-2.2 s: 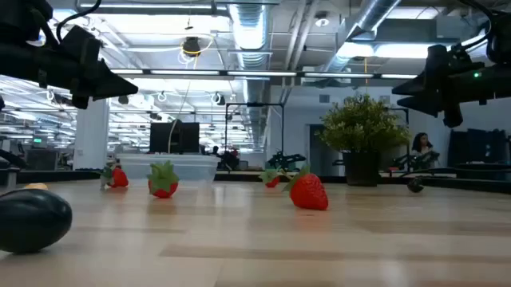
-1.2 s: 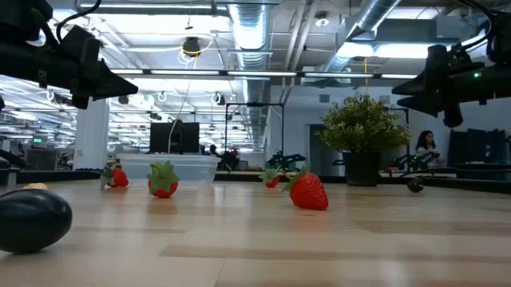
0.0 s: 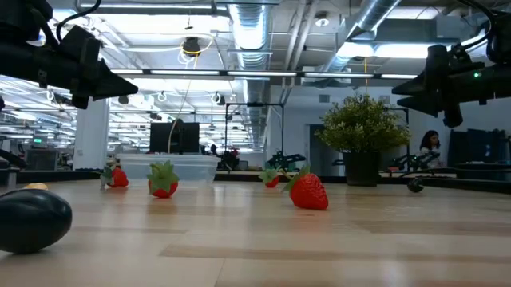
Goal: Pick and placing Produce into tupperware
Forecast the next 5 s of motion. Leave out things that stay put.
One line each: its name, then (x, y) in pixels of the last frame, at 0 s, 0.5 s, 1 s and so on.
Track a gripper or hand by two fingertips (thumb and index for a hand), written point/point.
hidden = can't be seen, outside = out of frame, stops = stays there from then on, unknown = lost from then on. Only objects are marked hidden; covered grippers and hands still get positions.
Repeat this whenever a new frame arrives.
robot's right gripper: (392, 92)/(398, 104) (392, 91)/(398, 103) (392, 90)/(398, 103) (392, 89)/(398, 103) (394, 59)/(395, 80) (425, 88)/(441, 103) (419, 121)/(434, 131) (404, 152)/(418, 156) (408, 180)/(422, 181) (407, 197)/(422, 196) (410, 195)/(423, 195)

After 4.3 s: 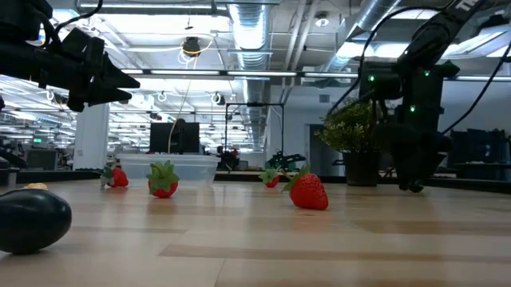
small dark berry: (415, 185) (415, 185) (415, 185) (416, 185) (416, 186) (406, 177) (393, 166) (295, 73) (234, 47) (195, 105) (191, 155)
robot's right gripper: (403, 191)/(417, 191) (408, 195)/(423, 195) (414, 195)/(422, 195) (415, 195)/(423, 195) (416, 196)/(424, 195) (416, 196)/(424, 195) (387, 169)/(394, 170) (287, 74)/(292, 81) (228, 47)/(233, 55) (184, 108)/(190, 115) (185, 150)/(192, 154)

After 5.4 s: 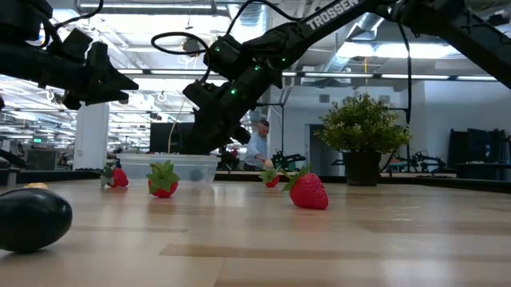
red strawberry: (271, 179) (271, 179) (271, 179) (271, 179) (271, 179) (271, 179) (271, 179) (271, 179) (270, 179) (270, 179) (291, 176)
robot's right gripper: (186, 149)/(195, 155) (185, 143)/(196, 150) (224, 108)/(230, 115) (269, 109)/(270, 115) (287, 133)/(286, 139) (279, 151)/(278, 156) (269, 148)/(268, 154) (266, 151)/(266, 153) (270, 173)/(271, 172) (266, 179)/(267, 177) (276, 182)/(277, 179)

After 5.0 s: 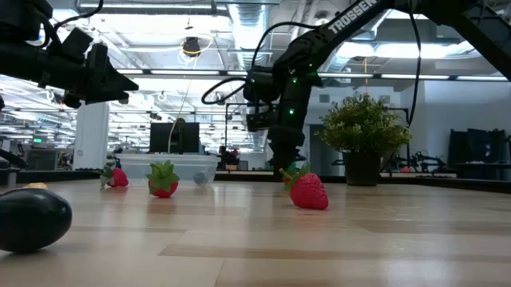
red strawberry: (291, 176) hidden hidden hidden (485, 182) (480, 182) stops
human hand on the left: outside outside outside outside (122, 139)/(125, 144) (179, 142)/(182, 147) (256, 143)/(259, 148) (340, 145)/(342, 150) (433, 139)/(438, 144) outside outside
robot's right gripper: (276, 182)/(277, 179) (291, 184)/(291, 182) (296, 185)/(295, 182) (296, 184)/(296, 183) (296, 184)/(296, 183) (295, 184)/(295, 183) (294, 184)/(294, 183) (287, 183)/(287, 182) (270, 180)/(271, 179) (266, 177)/(267, 174) (290, 98)/(292, 103)

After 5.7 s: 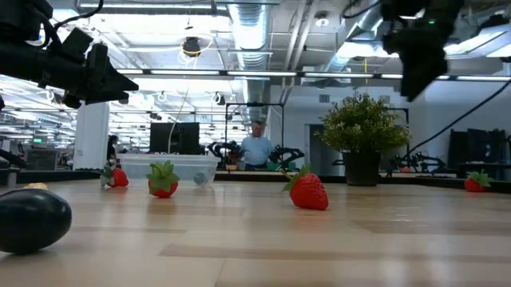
red strawberry: (477, 182) (477, 182) (477, 182) (477, 182) (474, 182) (472, 182) (470, 182) (468, 182) (461, 176) (420, 138) (348, 74)
robot's right gripper: (402, 96)/(409, 102) (454, 127)/(475, 128) (441, 139)/(468, 136) (449, 157)/(478, 150) (458, 188)/(491, 183) (451, 191)/(482, 188) (452, 192)/(477, 190) (458, 195)/(477, 193) (452, 188)/(472, 188) (408, 150)/(425, 155) (335, 60)/(343, 71)

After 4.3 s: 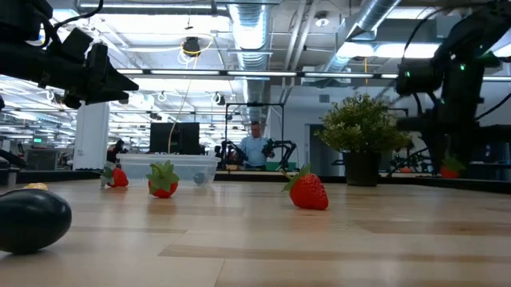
red strawberry: (451, 168) (374, 93) (311, 45) (232, 53) (202, 104) (182, 155) (180, 176) stops
human hand on the left: outside outside outside (455, 48)/(453, 42) outside outside (278, 168)/(274, 173) (279, 152)/(277, 158) (282, 121)/(280, 124) (290, 109)/(293, 113) (282, 106)/(286, 109)
human hand on the right: outside outside outside outside outside outside outside outside (301, 139)/(292, 147) (299, 105)/(290, 109) (294, 93)/(281, 96)
robot's right gripper: (436, 176)/(454, 178) (361, 94)/(373, 103) (297, 41)/(304, 54) (220, 45)/(227, 60) (176, 97)/(185, 110) (171, 141)/(184, 155) (173, 136)/(181, 145) (164, 67)/(169, 79) (206, 24)/(209, 34) (243, 6)/(246, 16) outside/(276, 7)

